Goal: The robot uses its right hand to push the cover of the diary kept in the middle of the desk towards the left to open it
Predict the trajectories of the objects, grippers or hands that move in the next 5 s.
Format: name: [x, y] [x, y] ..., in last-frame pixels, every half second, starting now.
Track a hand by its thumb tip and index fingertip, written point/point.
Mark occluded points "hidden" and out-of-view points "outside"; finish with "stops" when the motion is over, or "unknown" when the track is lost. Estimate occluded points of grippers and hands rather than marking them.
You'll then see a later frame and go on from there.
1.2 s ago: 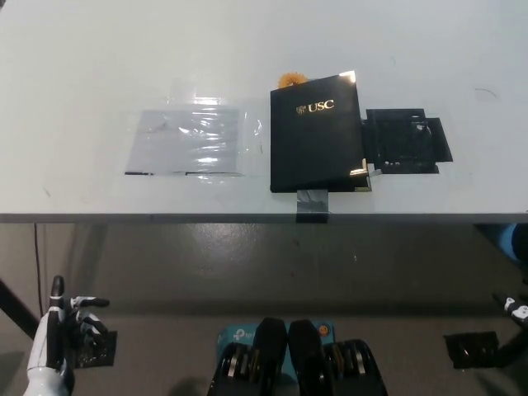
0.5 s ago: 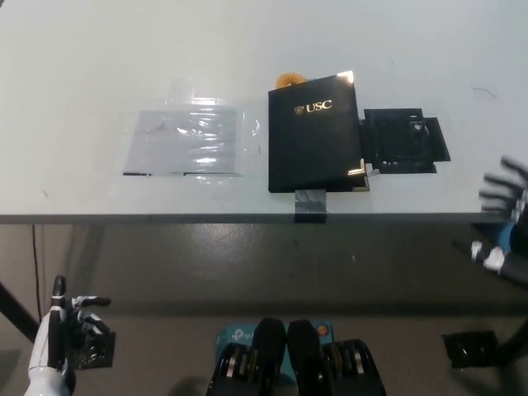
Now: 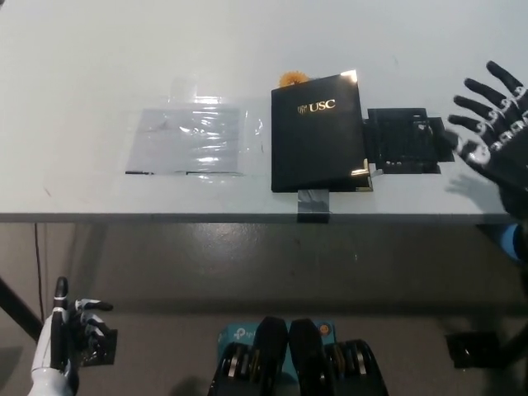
black USC diary: [318, 134] [318, 134] [318, 134] [316, 134] [314, 132] [312, 129] [309, 126] [272, 132] [257, 141] [264, 138] [271, 137]
left robot hand: [63, 278]/[111, 308] [64, 277]/[113, 305] [64, 277]/[114, 304] [71, 277]/[120, 305] [82, 277]/[130, 305] [89, 275]/[136, 307] [94, 271]/[136, 308] [102, 258]/[143, 295] [126, 251]/[162, 290] [132, 249]/[168, 288] [128, 261]/[165, 298]
right robot hand: [441, 134]/[450, 119] [412, 103]/[436, 99] [372, 137]/[381, 148] [351, 143]/[361, 151] [309, 143]/[339, 148] [269, 148]/[316, 139] [241, 181]/[295, 129] [229, 220]/[259, 144] [222, 232]/[229, 153] [215, 232]/[214, 151] [208, 197]/[232, 115]

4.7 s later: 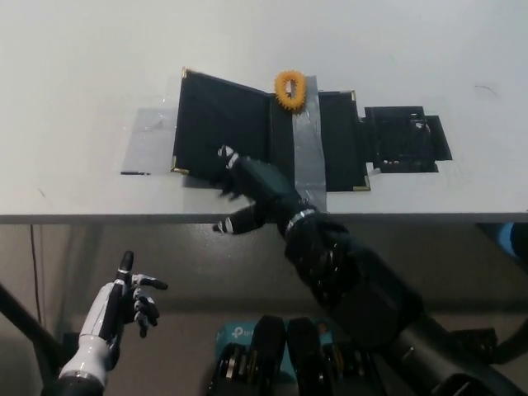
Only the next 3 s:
left robot hand: [130, 252]/[167, 287] [127, 267]/[164, 306] [125, 271]/[162, 309] [105, 271]/[146, 307] [97, 272]/[140, 305] [92, 272]/[136, 303] [90, 271]/[134, 302]
right robot hand: [214, 229]/[218, 146] [205, 176]/[242, 94] [331, 160]/[365, 100] [487, 160]/[505, 143] outside outside outside

